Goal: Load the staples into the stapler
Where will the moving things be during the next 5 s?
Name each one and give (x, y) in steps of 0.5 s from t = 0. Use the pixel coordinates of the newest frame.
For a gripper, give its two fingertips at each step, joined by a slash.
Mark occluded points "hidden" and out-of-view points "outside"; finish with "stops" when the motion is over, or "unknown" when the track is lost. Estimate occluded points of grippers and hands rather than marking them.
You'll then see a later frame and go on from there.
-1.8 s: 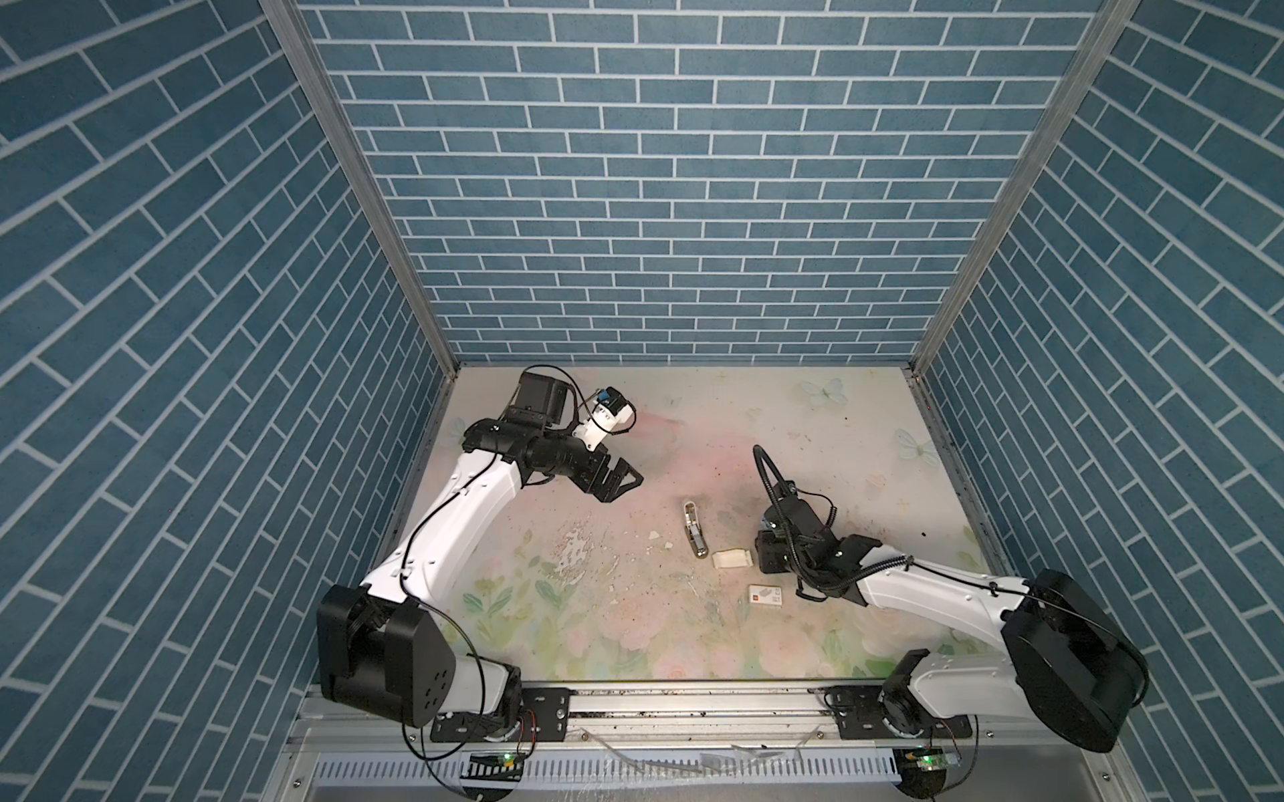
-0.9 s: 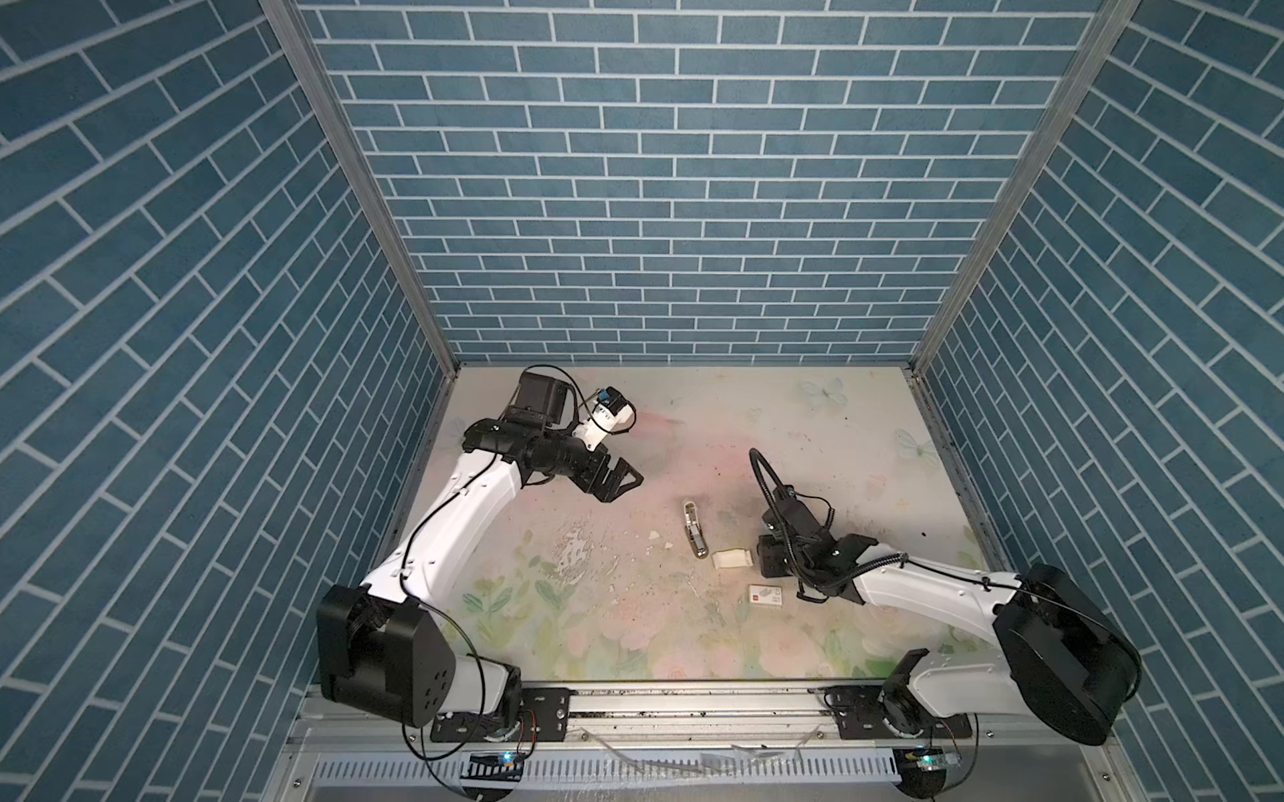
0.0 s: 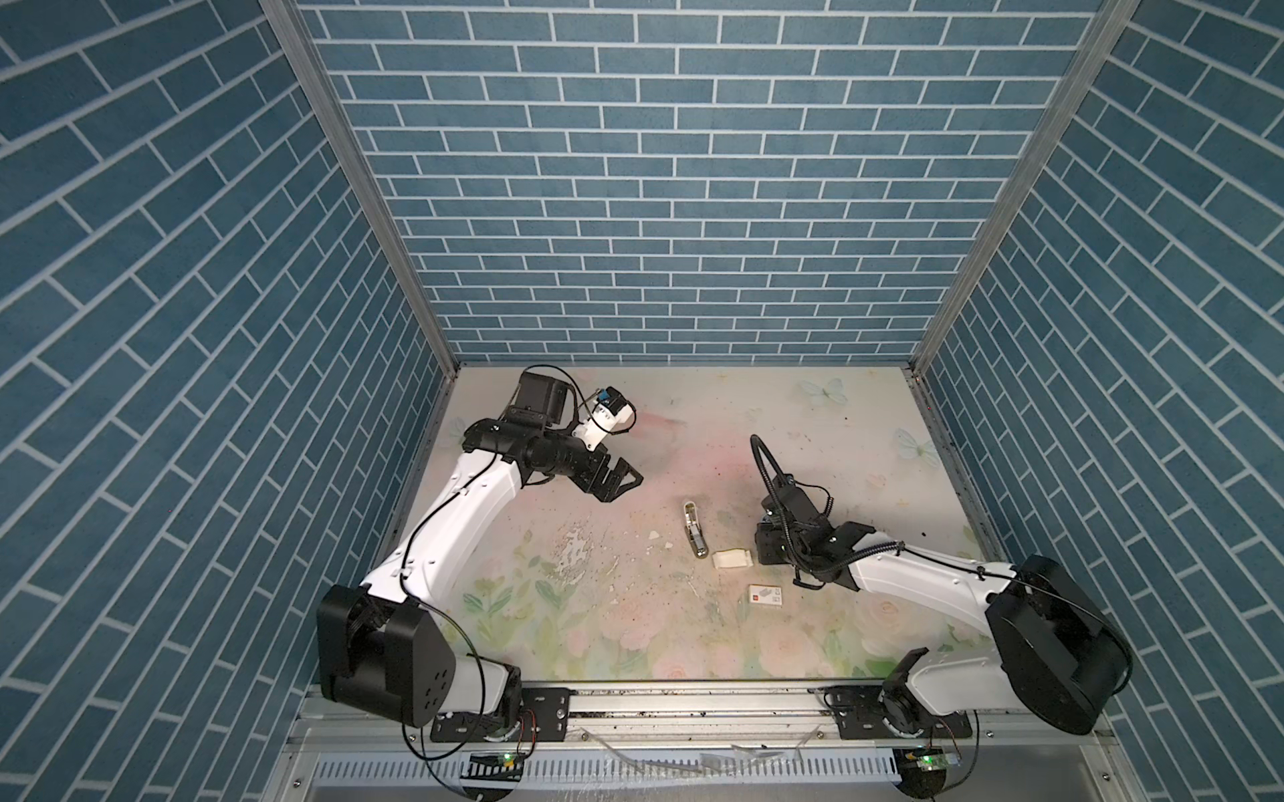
beige and gray stapler: (694, 529) (694, 529) (694, 529) (694, 529) (694, 529) (692, 529) (685, 529) (678, 530) (666, 533) (654, 537) (652, 537)
robot's left gripper: (607, 452)/(640, 480) (607, 451)/(640, 479) (607, 452)/(640, 479) (604, 446)/(637, 476) (595, 455)/(628, 483) (589, 459)/(623, 489) (585, 460)/(619, 491) (557, 455)/(596, 481) (547, 460)/(585, 485) (566, 471)/(590, 500) (592, 488)/(605, 514)
robot's right gripper: (757, 537)/(777, 537) (759, 541)/(779, 540) (762, 546)/(783, 545) (749, 526)/(770, 525) (698, 529)/(720, 524) (688, 543)/(710, 536) (684, 546)/(700, 538) (668, 547)/(678, 539) (647, 557)/(663, 540) (660, 544)/(673, 535) (665, 567)/(672, 566)

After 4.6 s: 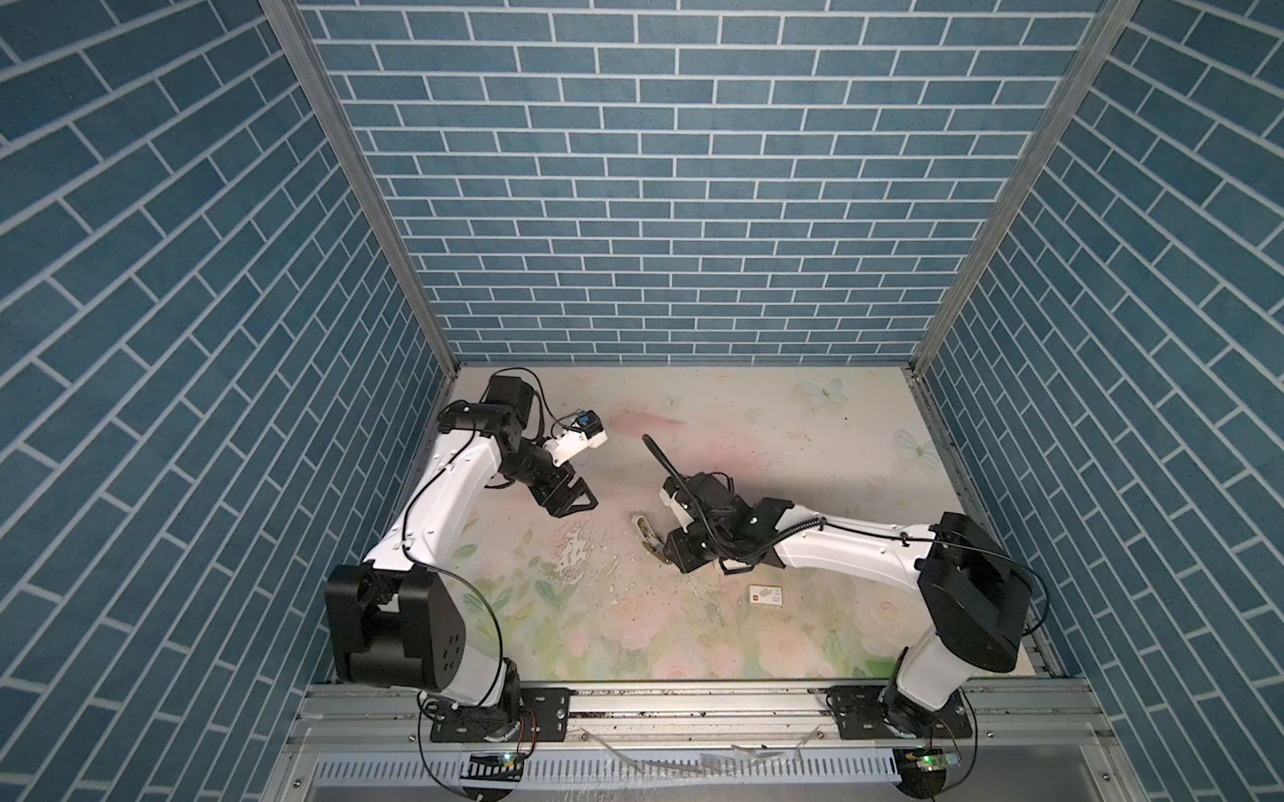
robot's left gripper: (575, 476)/(595, 506) (593, 488)/(605, 513) (597, 481)/(609, 502) (595, 482)/(607, 502) (596, 502)/(605, 522) (591, 514)/(599, 535) (597, 533)/(605, 552) (599, 542)/(607, 560) (601, 545)/(608, 561) (605, 546)/(612, 561) (610, 550)/(616, 561)

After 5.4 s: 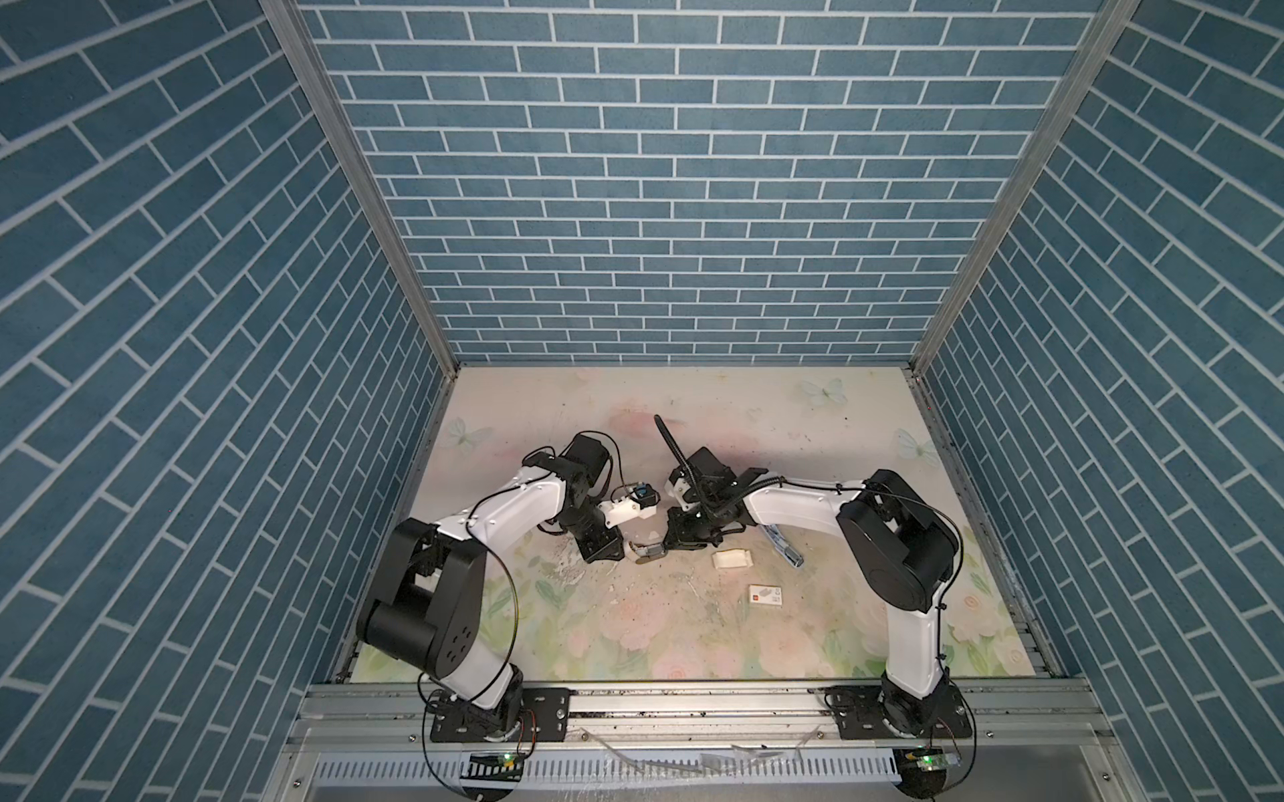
robot's left gripper: (618, 552)/(621, 559) (623, 545)/(629, 558) (618, 546)/(625, 562) (621, 546)/(625, 556) (626, 545)/(630, 555) (643, 538)/(647, 548) (649, 537)/(652, 547) stops
robot's right gripper: (663, 547)/(666, 547) (663, 547)/(666, 547) (663, 547)/(666, 546) (663, 546)/(665, 546) (663, 545)/(665, 545) (663, 545)/(665, 545) (662, 544)/(665, 544) (663, 544)/(666, 544) (668, 540)/(672, 540) (681, 531)/(685, 531) (712, 514)/(716, 514)

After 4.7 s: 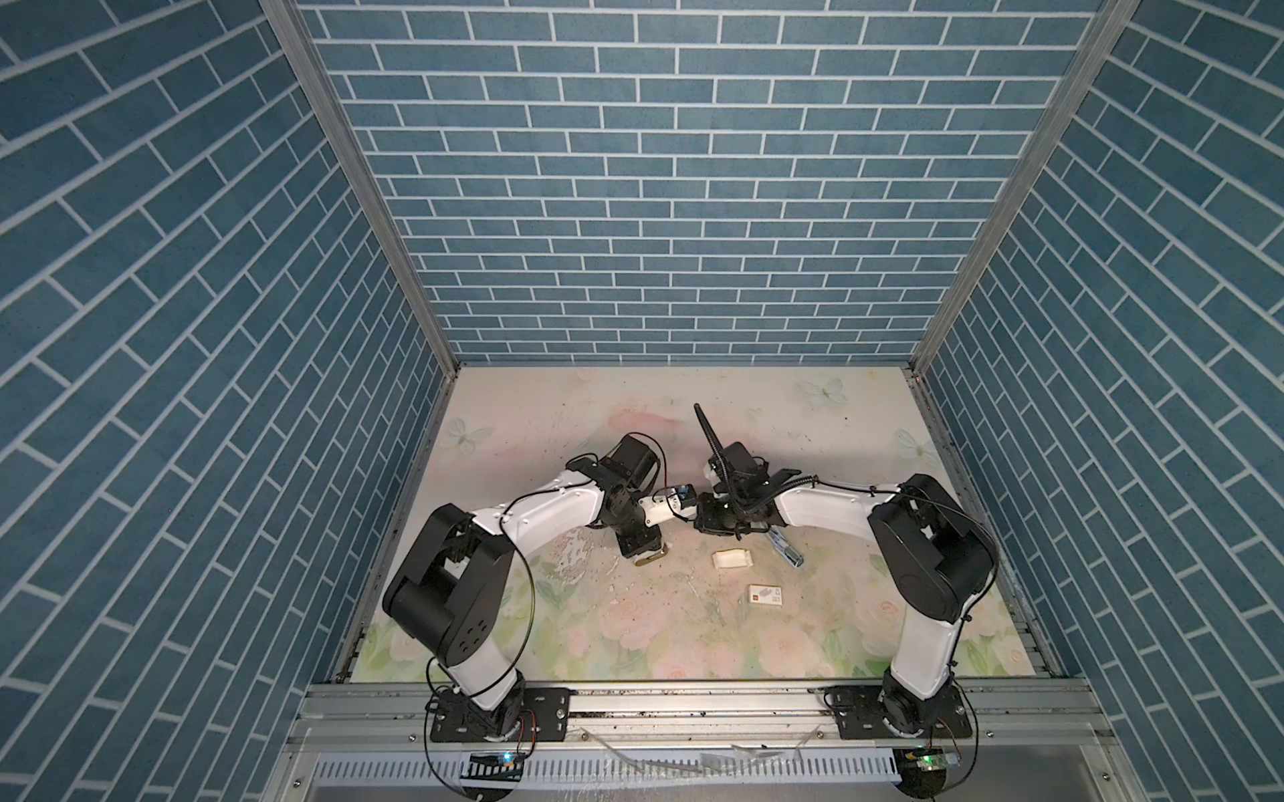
robot's left gripper: (653, 540)/(657, 549) (656, 542)/(659, 552) (657, 544)/(660, 554) (657, 548)/(660, 558) (657, 546)/(660, 556) (647, 550)/(650, 560) (645, 546)/(650, 564) (646, 539)/(654, 567) (651, 526)/(661, 562) (666, 503)/(679, 542) (669, 509)/(681, 548)
robot's right gripper: (695, 525)/(699, 525) (721, 501)/(726, 501) (744, 494)/(748, 494) (760, 513)/(765, 514) (766, 514)/(770, 515) (771, 515)/(778, 516) (782, 534)/(793, 537) (783, 569)/(792, 573) (781, 571)/(789, 575) (783, 557)/(791, 561) (794, 548)/(806, 554)

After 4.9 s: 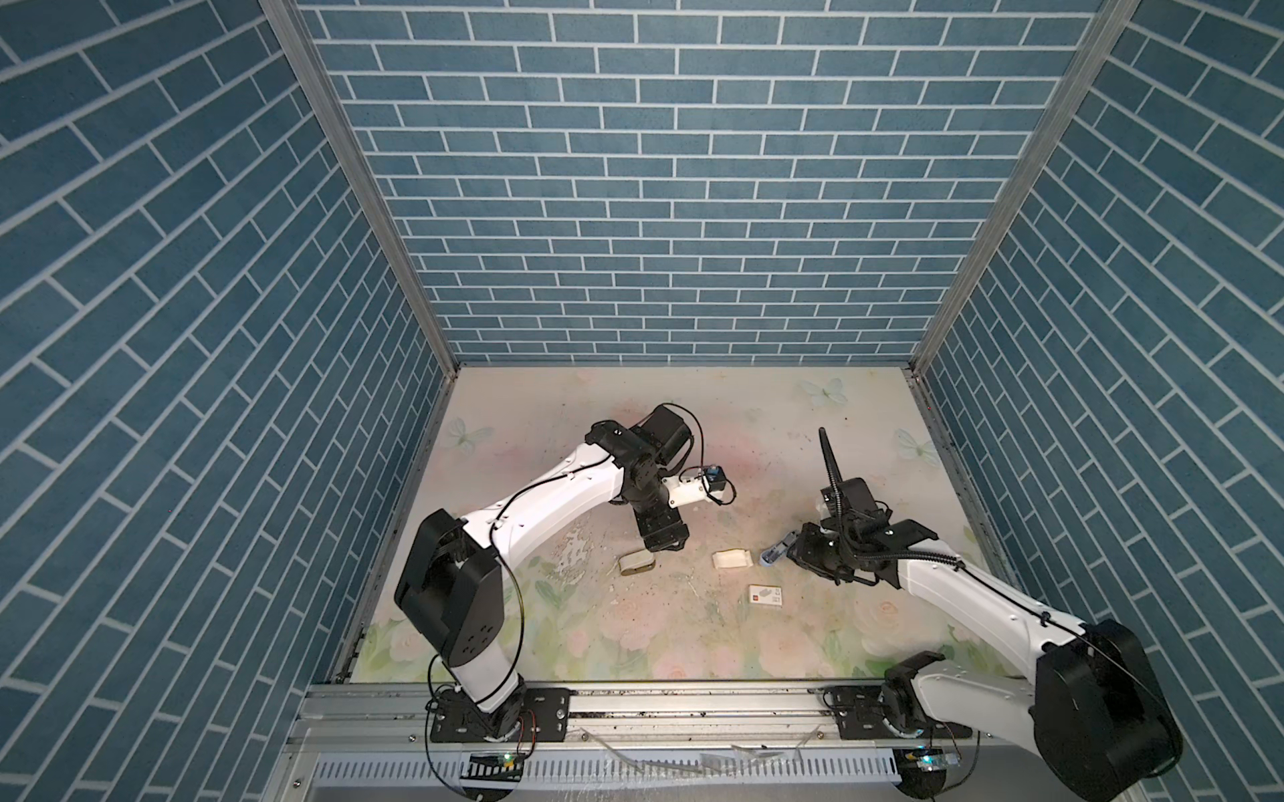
robot's left gripper: (667, 509)/(679, 548) (669, 515)/(681, 553) (668, 519)/(681, 556) (668, 519)/(681, 556) (671, 520)/(684, 558) (692, 514)/(705, 547) (711, 516)/(723, 549) (714, 521)/(725, 554) (720, 524)/(731, 557) (736, 542)/(745, 577) (747, 538)/(758, 568)
robot's right gripper: (789, 553)/(801, 558) (796, 518)/(808, 525) (785, 522)/(794, 526) (789, 525)/(798, 529) (791, 539)/(798, 542) (794, 543)/(799, 545) stops

